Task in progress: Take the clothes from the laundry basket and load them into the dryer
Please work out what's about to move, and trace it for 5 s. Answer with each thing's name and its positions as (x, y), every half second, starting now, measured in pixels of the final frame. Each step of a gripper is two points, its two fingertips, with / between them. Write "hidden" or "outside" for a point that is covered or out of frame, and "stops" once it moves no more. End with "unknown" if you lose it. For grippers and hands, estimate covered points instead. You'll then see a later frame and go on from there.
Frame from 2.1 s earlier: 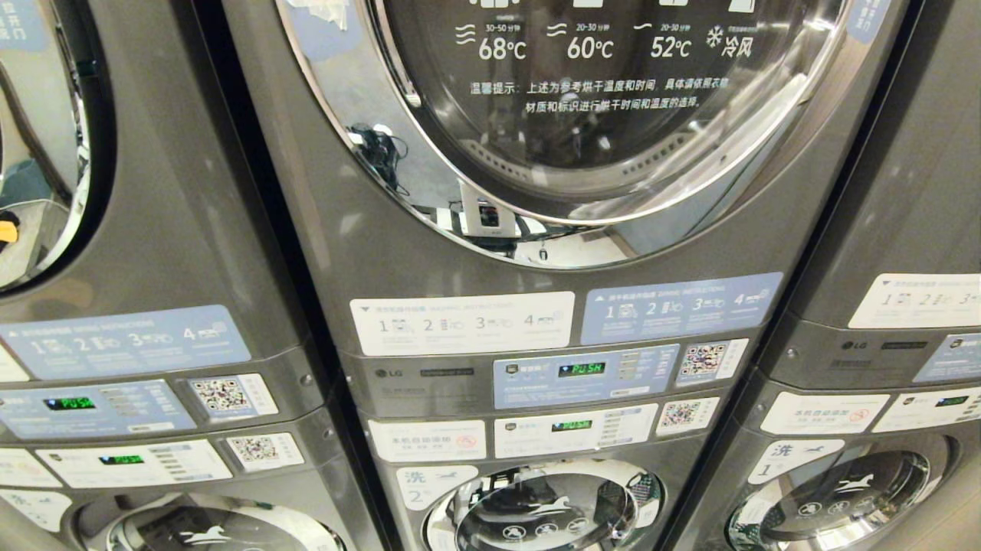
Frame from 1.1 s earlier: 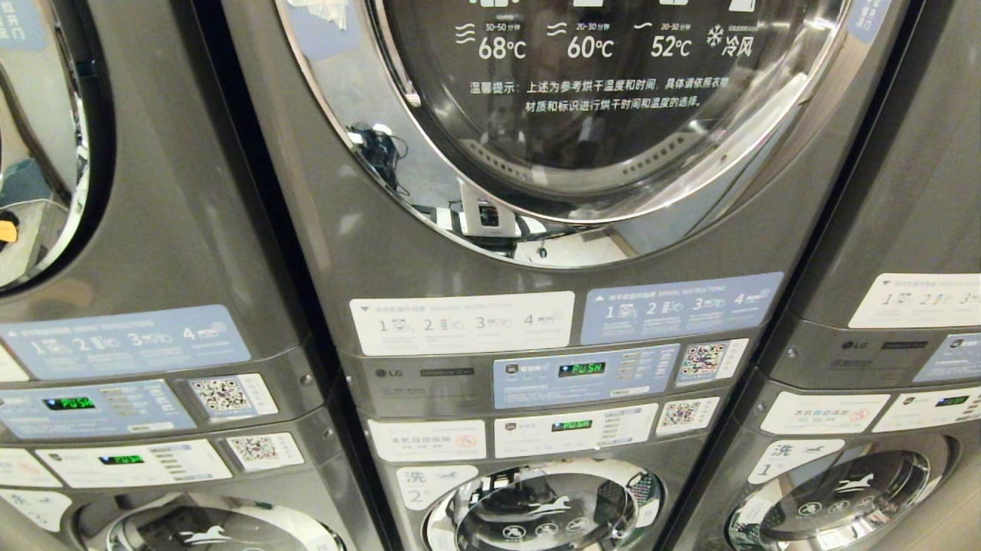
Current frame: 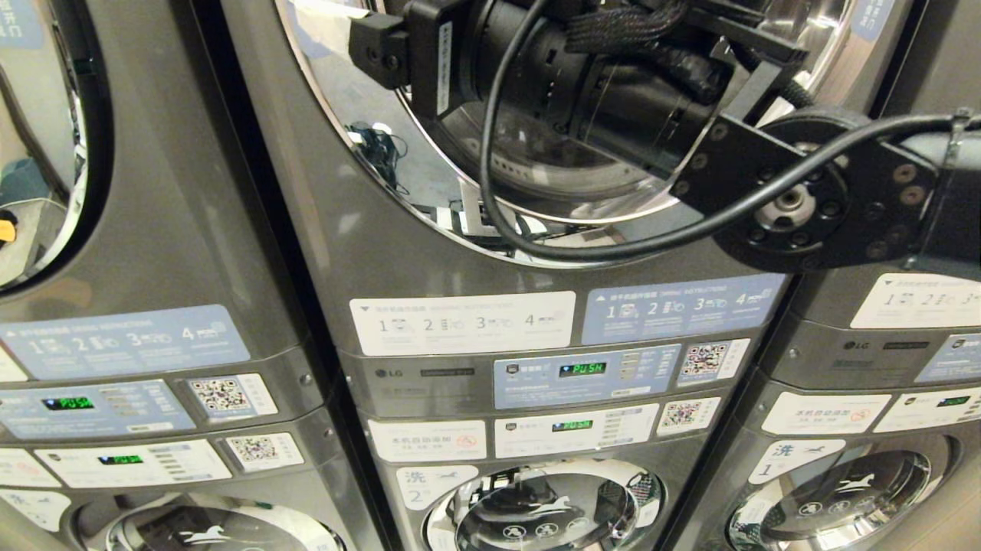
round glass dryer door: (583, 104) (583, 104) (582, 104) (577, 106) (573, 108) (572, 109) (572, 109) (569, 111) (565, 125) (580, 145) (673, 182)
robot's right gripper: outside (304, 61)/(411, 23) (302, 101)/(403, 58) (284, 112)/(385, 73) outside outside (259, 28)/(390, 9) (235, 57)/(365, 31) (206, 25)/(362, 8) outside outside

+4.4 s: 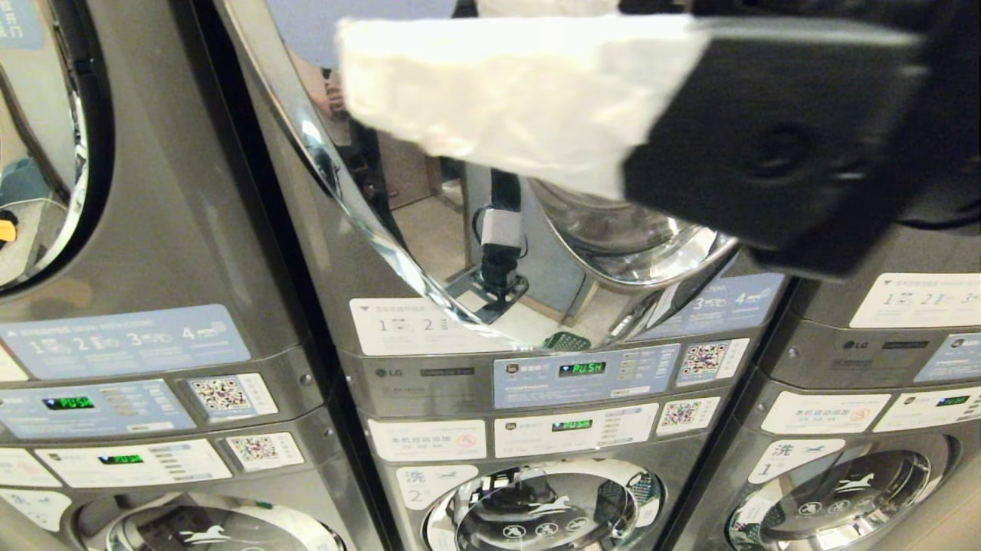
round glass dryer door: (561, 138) (655, 174) (748, 211) (836, 246) (851, 257) (851, 257) (851, 257) (851, 257) (822, 234) (768, 191) (731, 162)

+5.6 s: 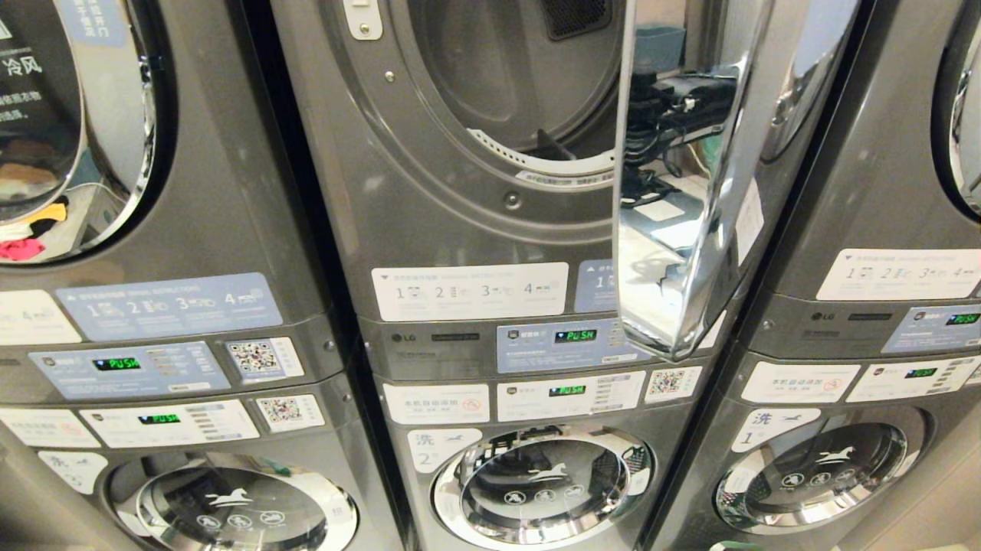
round glass dryer door: (717, 153) (717, 153) (718, 153) (719, 153) (720, 153) (820, 161) hidden (898, 188) (902, 172) (896, 160) (895, 156)
robot's left gripper: outside outside (161, 99)/(163, 99) (347, 52)/(349, 52) outside outside outside outside outside (805, 151)/(813, 153) (574, 188)/(578, 189)

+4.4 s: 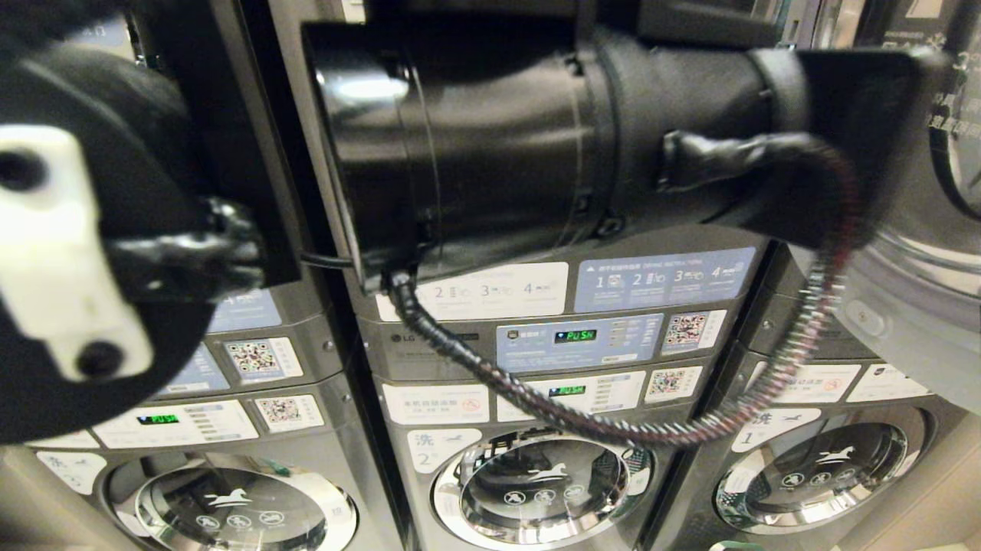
round glass dryer door: (897, 161) (895, 157) (894, 153) (892, 150) (894, 142) (896, 135) (897, 129) stops
robot's left gripper: (939, 113)/(950, 114) (610, 199)/(614, 200) (357, 184)/(361, 184) (170, 364)/(172, 366) outside outside outside outside outside outside outside

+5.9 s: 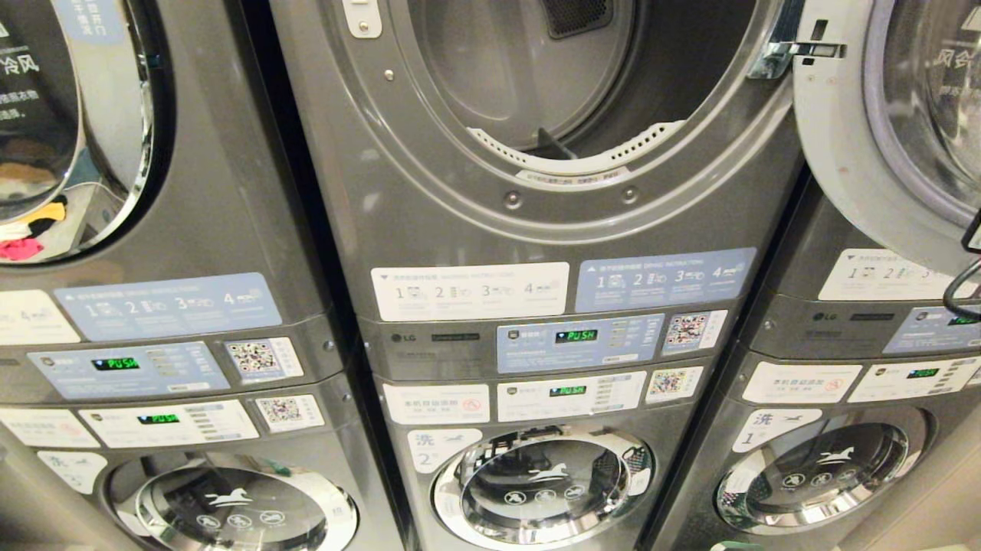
robot's right gripper: outside outside outside outside (948, 502)/(952, 502) outside outside outside stops

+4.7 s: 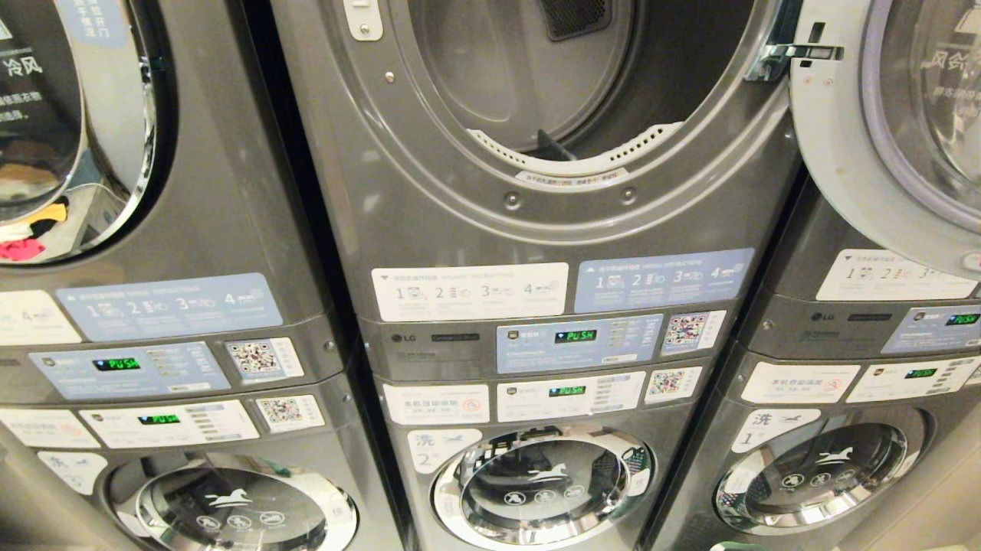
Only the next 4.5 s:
round glass dryer door: (903, 113) (903, 113) (903, 113) (897, 110) (888, 105) (893, 108) (914, 118) (921, 127) stops

